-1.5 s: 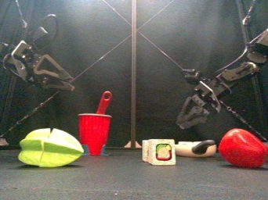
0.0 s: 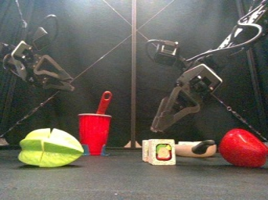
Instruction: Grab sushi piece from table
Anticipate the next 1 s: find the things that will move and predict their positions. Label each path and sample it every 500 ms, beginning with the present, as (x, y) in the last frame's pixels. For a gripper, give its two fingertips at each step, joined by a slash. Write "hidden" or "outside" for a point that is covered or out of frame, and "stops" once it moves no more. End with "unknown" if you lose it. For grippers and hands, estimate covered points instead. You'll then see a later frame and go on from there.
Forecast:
right gripper: (157, 132)/(152, 130) (155, 141)/(148, 139) (152, 146)/(148, 143)

